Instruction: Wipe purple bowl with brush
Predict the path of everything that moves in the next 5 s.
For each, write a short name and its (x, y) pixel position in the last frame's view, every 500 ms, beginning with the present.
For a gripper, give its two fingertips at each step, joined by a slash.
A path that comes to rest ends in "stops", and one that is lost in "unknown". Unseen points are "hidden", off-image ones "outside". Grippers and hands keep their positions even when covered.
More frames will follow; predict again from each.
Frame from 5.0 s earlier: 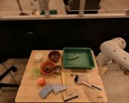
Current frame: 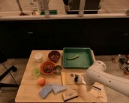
robot's right gripper: (87, 90)/(81, 75) (86, 91)/(80, 76) (84, 91)/(79, 77) (85, 91)/(80, 76) (89, 91)/(86, 77) (91, 92)/(88, 78) (91, 92)/(88, 80) (90, 87)/(89, 83) (89, 85)/(89, 84) stops

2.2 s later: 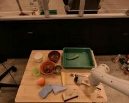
white dish brush with black bristles: (87, 84) (87, 84) (87, 84) (87, 84) (87, 85) (87, 85) (86, 84) (83, 82) (81, 79) (79, 77) (76, 75)
robot's right gripper: (90, 92)/(87, 78) (91, 92)/(88, 78) (90, 90)/(89, 81) (89, 86)/(89, 84) (89, 85)/(89, 84) (89, 85)/(89, 84) (89, 85)/(89, 84) (90, 84)/(89, 83) (91, 82)/(90, 81) (89, 80)/(89, 79) (86, 77)/(86, 76)

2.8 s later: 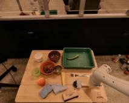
white dish brush with black bristles: (87, 85) (84, 83) (82, 80) (80, 78) (77, 76) (75, 74) (73, 71) (70, 69) (68, 67) (66, 64) (63, 62)
steel cup: (58, 70) (58, 69) (58, 69) (58, 68) (59, 68) (59, 67) (59, 67) (59, 67) (59, 66) stops
robot's right gripper: (89, 85)/(89, 84) (89, 84)/(89, 84) (90, 83)/(90, 82) (90, 81)/(90, 80) (89, 78)/(88, 77) (86, 76)/(85, 75) (79, 74)/(79, 73) (73, 72)/(73, 71) (67, 68)/(67, 67) (65, 64)/(65, 63) (62, 61)/(62, 60)

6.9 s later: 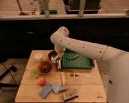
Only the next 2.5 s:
white dish brush with black bristles: (59, 56) (59, 52) (60, 50) (60, 51) (61, 53) (62, 53)
robot's right gripper: (58, 55)/(58, 54) (60, 51)/(60, 51) (60, 48)/(59, 47) (60, 51)/(60, 50) (61, 52)/(61, 52) (62, 52)/(62, 51)

